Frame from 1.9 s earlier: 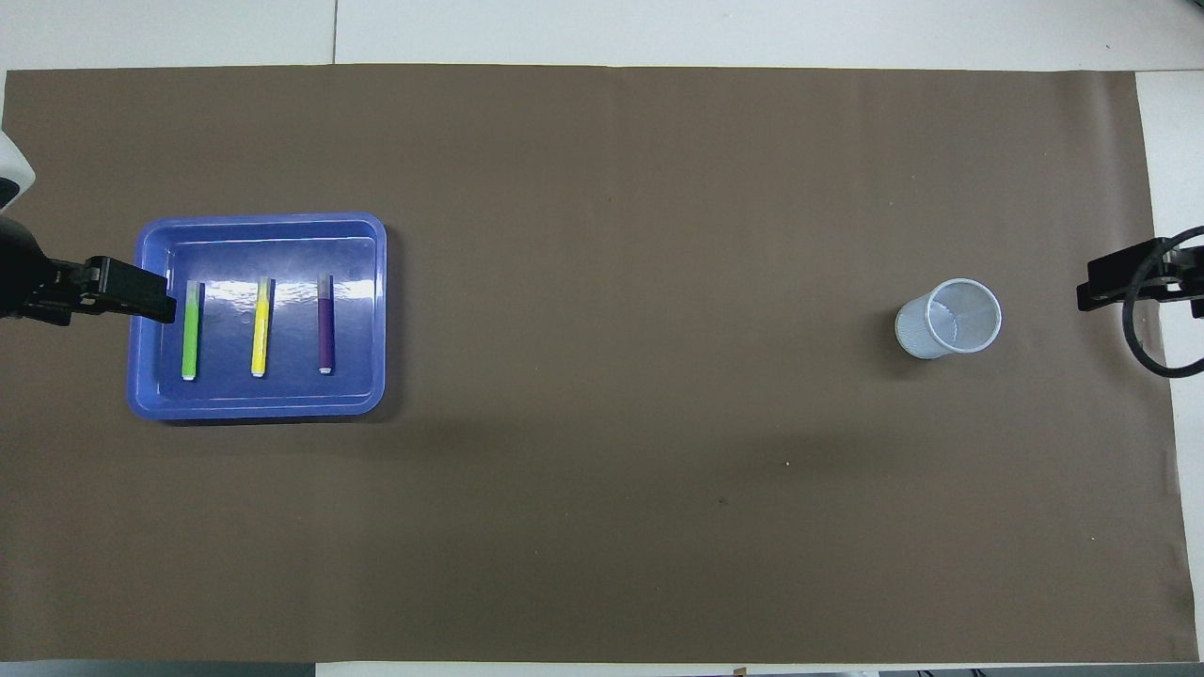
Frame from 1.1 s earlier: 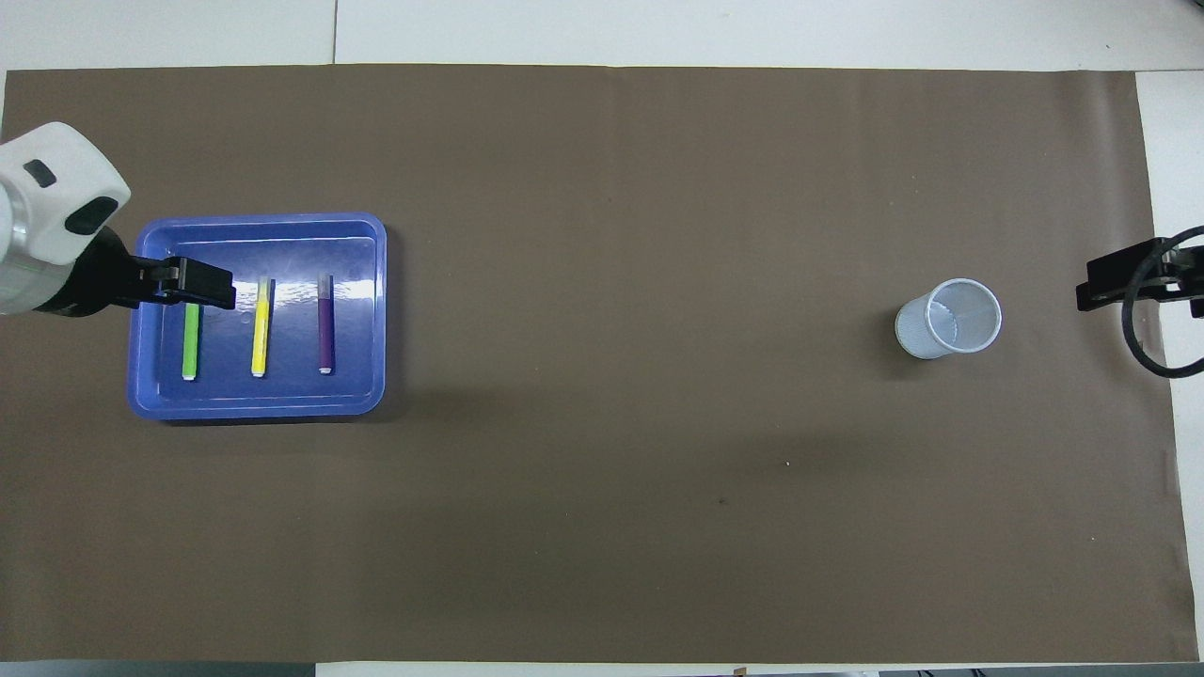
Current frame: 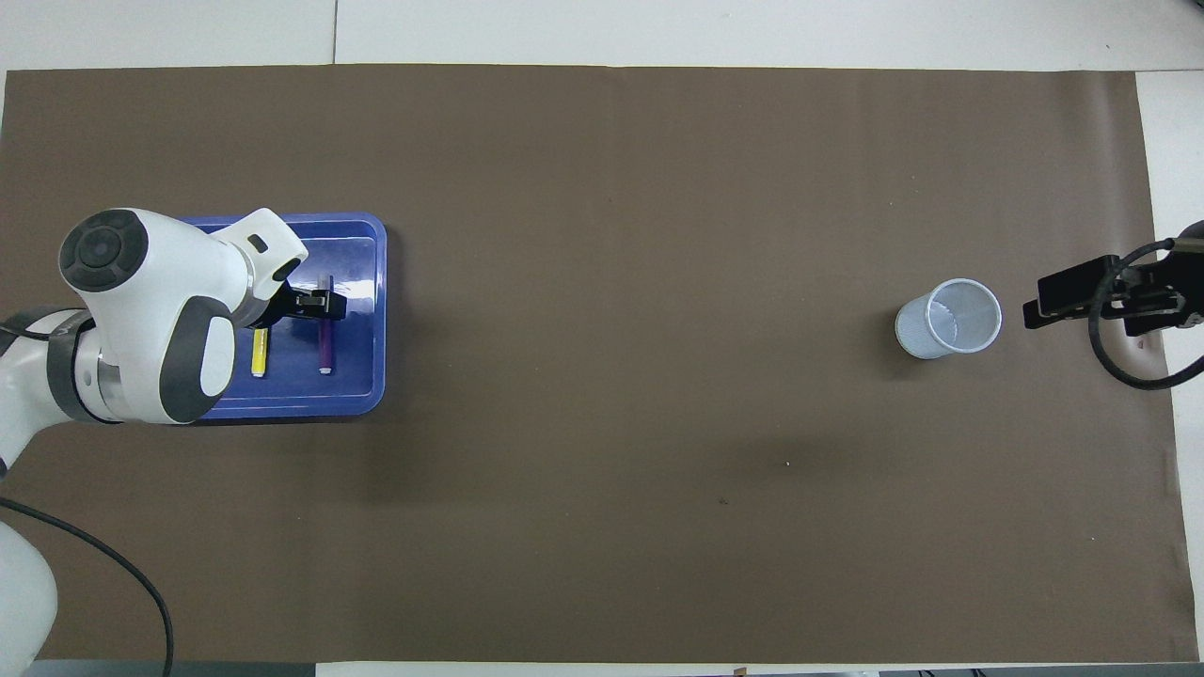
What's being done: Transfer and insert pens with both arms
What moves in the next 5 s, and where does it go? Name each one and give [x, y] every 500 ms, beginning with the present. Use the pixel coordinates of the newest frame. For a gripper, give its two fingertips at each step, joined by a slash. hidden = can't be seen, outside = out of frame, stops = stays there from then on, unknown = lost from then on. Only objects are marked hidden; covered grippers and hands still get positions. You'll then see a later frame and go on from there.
purple pen: [325, 323] [319, 323] [307, 322] [361, 304] [483, 294] [600, 277] [665, 290] [687, 303] stops
robot's left gripper: [335, 309]/[278, 308] [327, 306]/[298, 305] [313, 304]/[302, 305] [334, 279]/[322, 286] [469, 273]/[461, 285] [581, 261]/[578, 276] [645, 276]/[642, 291] [667, 291]/[664, 306] stops
robot's right gripper: [1124, 324]/[1030, 317] [1089, 325]/[1002, 315] [1061, 335]/[982, 323] [1028, 347]/[960, 329] [961, 344]/[919, 309] [815, 344]/[782, 301] [746, 329]/[717, 279] [729, 323]/[705, 284] [724, 320]/[705, 287] [718, 315]/[705, 294] [714, 311]/[708, 301]

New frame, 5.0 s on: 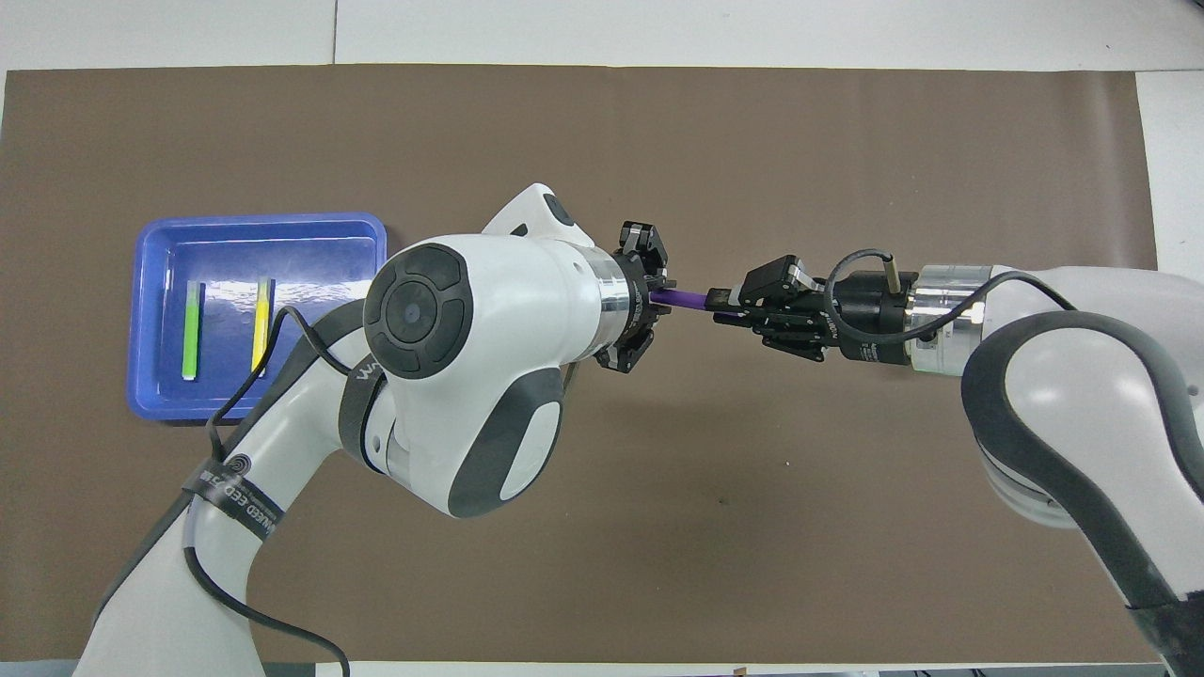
purple pen: [692, 301] [763, 309] [972, 267] [976, 290] [969, 308] [953, 317] [942, 323] [942, 323] [942, 323] hidden hidden
yellow pen: [262, 327] hidden hidden hidden [262, 327] [267, 327] [267, 323] [301, 304] [422, 281] [527, 250] [586, 262]
robot's left gripper: [666, 282]/[662, 302] [614, 262]/[565, 327] [500, 267]/[430, 295] [349, 306]/[281, 303] [292, 323]/[230, 312] [272, 319]/[259, 317] [272, 315]/[260, 314] [301, 290]/[289, 294] [418, 264]/[409, 274] [524, 235]/[520, 250] [577, 246]/[574, 261]
robot's right gripper: [714, 312]/[708, 301] [797, 315]/[787, 310] [1016, 255]/[1000, 262] [1014, 281]/[999, 290] [1001, 300]/[987, 309] [998, 300]/[971, 317] [984, 272]/[920, 308] [842, 302]/[782, 292] [748, 304]/[704, 261] [673, 320]/[636, 267] [660, 320]/[625, 271]

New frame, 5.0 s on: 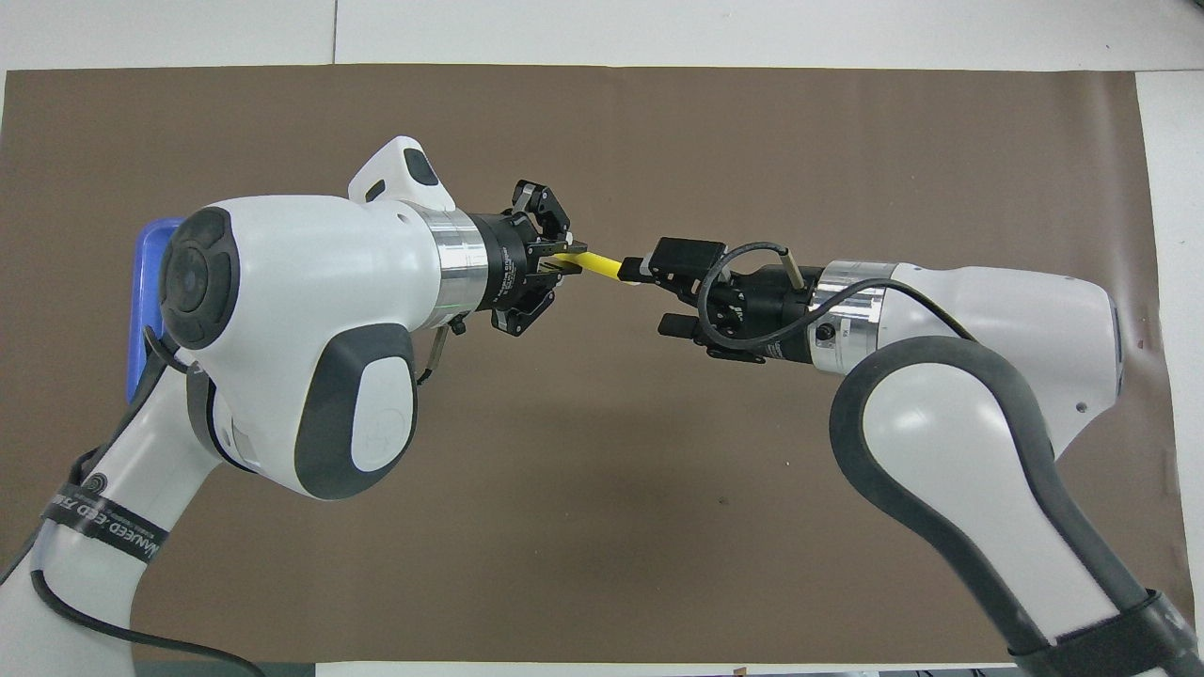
yellow pen: [585, 261] [602, 279] [604, 274] [604, 273] [732, 289] [913, 305] [1003, 307] [995, 316] [982, 323] stops
green pen: hidden [190, 331] hidden [190, 331] hidden hidden [190, 331] [190, 331] [190, 331] [206, 329] [241, 317]
robot's left gripper: [576, 245]/[573, 260] [596, 262]/[592, 277] [589, 254]/[585, 269] [589, 255]/[585, 270] [561, 247]/[521, 316] [420, 259]/[360, 304] [272, 300]/[205, 316] [222, 306]/[154, 308] [224, 313]/[161, 314] [208, 319]/[196, 319] [246, 299]/[235, 303]
robot's right gripper: [661, 321]/[625, 271] [648, 306]/[621, 270] [638, 295]/[627, 281] [634, 294]/[627, 284] [692, 300]/[683, 291] [976, 309]/[962, 312] [1054, 305]/[1040, 312] [1039, 316]/[1026, 323] [1058, 308]/[1017, 331] [973, 307]/[921, 322] [873, 317]/[824, 293]

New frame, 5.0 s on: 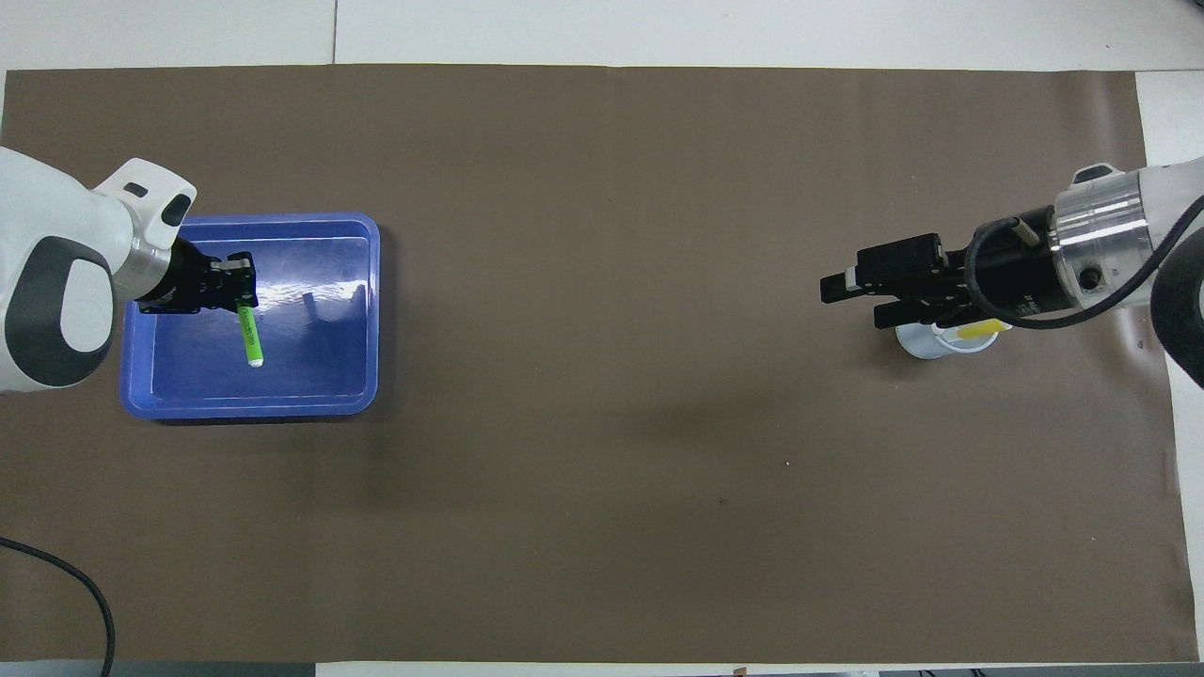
green pen: [245, 316] [427, 300] [568, 269] [626, 282] [649, 291] [647, 286] [672, 291] [841, 313] [967, 313] [988, 317] [976, 328]
robot's left gripper: [255, 295]/[243, 300] [424, 282]/[416, 293] [555, 256]/[553, 271] [616, 264]/[614, 279] [632, 277]/[630, 291] [628, 271]/[627, 286] [634, 274]/[613, 327] [541, 269]/[485, 327] [391, 289]/[320, 320] [234, 323]/[151, 336] [149, 321]/[52, 331]
robot's right gripper: [869, 315]/[821, 289] [793, 304]/[763, 258] [717, 318]/[683, 273] [688, 317]/[662, 280] [684, 308]/[666, 282] [678, 302]/[671, 291] [679, 303]/[672, 293] [875, 313]/[862, 311] [1015, 301]/[1000, 310] [1024, 301]/[1010, 311] [1035, 298]/[993, 327]

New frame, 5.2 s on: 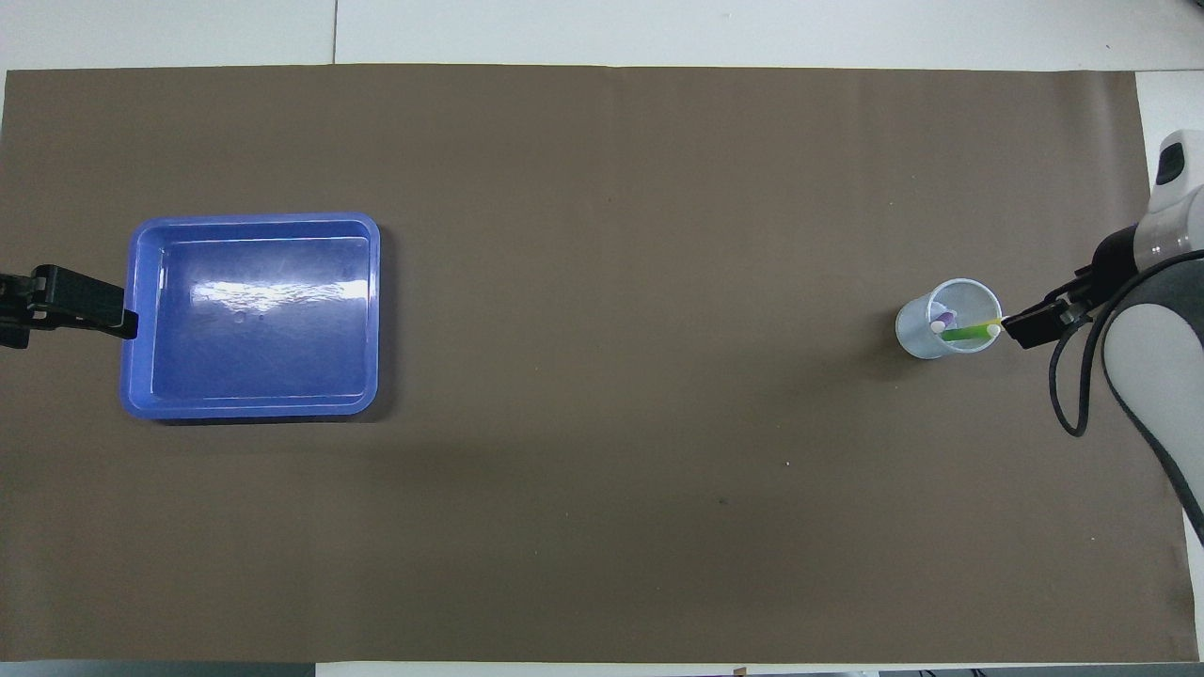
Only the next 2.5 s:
robot's left gripper: [127, 325]/[24, 335] [147, 326]/[46, 334] [148, 323]/[48, 331] [141, 325]/[39, 332] [141, 303]/[39, 310] [141, 297]/[39, 304]
robot's right gripper: [1079, 282]/[1009, 327] [1186, 301]/[1084, 326] [1180, 306]/[1077, 325] [1183, 305]/[1081, 324] [1191, 298]/[1088, 316] [1193, 294]/[1089, 312]

